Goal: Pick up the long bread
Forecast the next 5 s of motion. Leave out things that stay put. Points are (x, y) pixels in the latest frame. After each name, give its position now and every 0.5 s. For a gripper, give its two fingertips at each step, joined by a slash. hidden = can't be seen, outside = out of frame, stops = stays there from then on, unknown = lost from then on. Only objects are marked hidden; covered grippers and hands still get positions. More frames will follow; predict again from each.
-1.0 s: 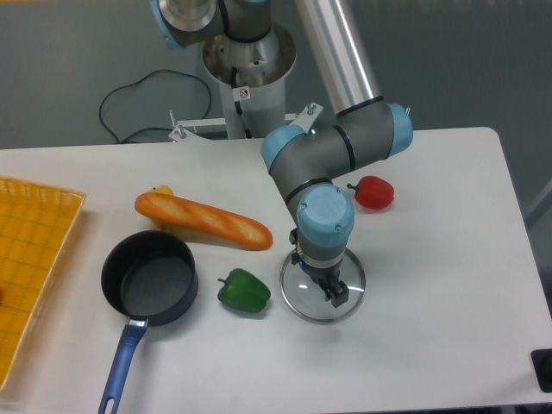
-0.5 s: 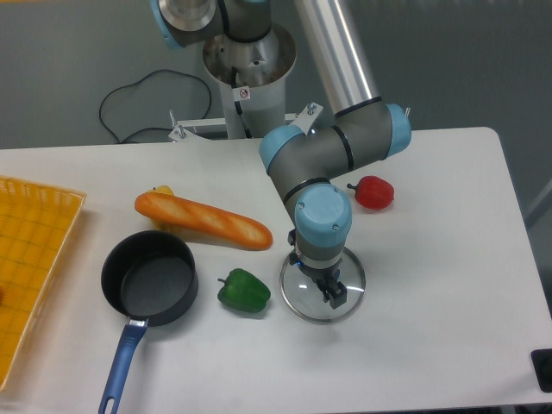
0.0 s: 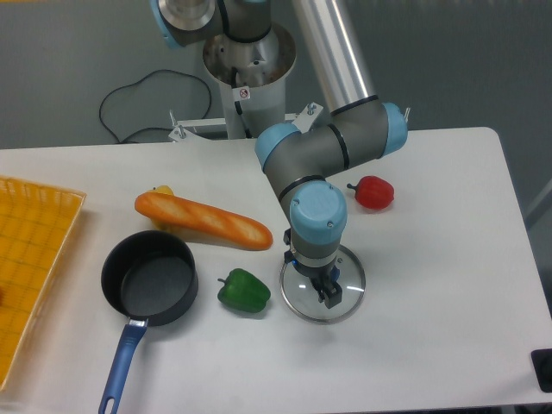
gripper: (323, 297)/(299, 260) (310, 283)/(285, 246) (300, 268)/(276, 231) (286, 265)/(264, 228) (262, 258)/(244, 220) (237, 252)/(221, 214) (235, 244)/(220, 206) (229, 240)/(215, 202) (224, 241)/(212, 203) (221, 240)/(209, 202) (226, 241)/(215, 203)

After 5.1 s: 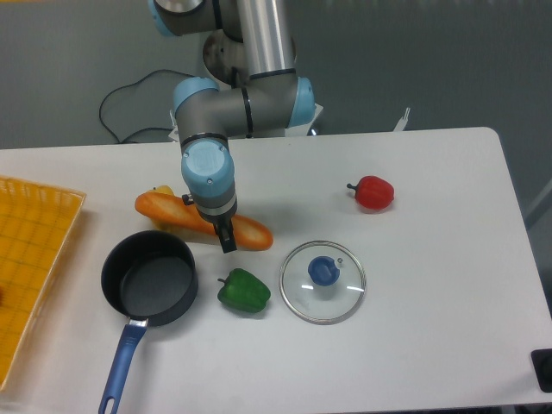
long orange baguette: (204, 221) (204, 221) (204, 221) (205, 222) (207, 226) (207, 234) (208, 234) (215, 230) (227, 225) (242, 218) (249, 210)
yellow bell pepper: (165, 208) (165, 208) (165, 208) (167, 206) (167, 203) (156, 200) stops
gripper: (228, 242)/(217, 203) (234, 242)/(223, 203) (242, 246)/(230, 207) (242, 246)/(232, 214) (244, 238)/(240, 225) (241, 231)/(241, 231) (242, 232)/(242, 232) (244, 229)/(244, 229) (259, 221)/(259, 221) (278, 215)/(278, 215) (290, 203)/(290, 203)

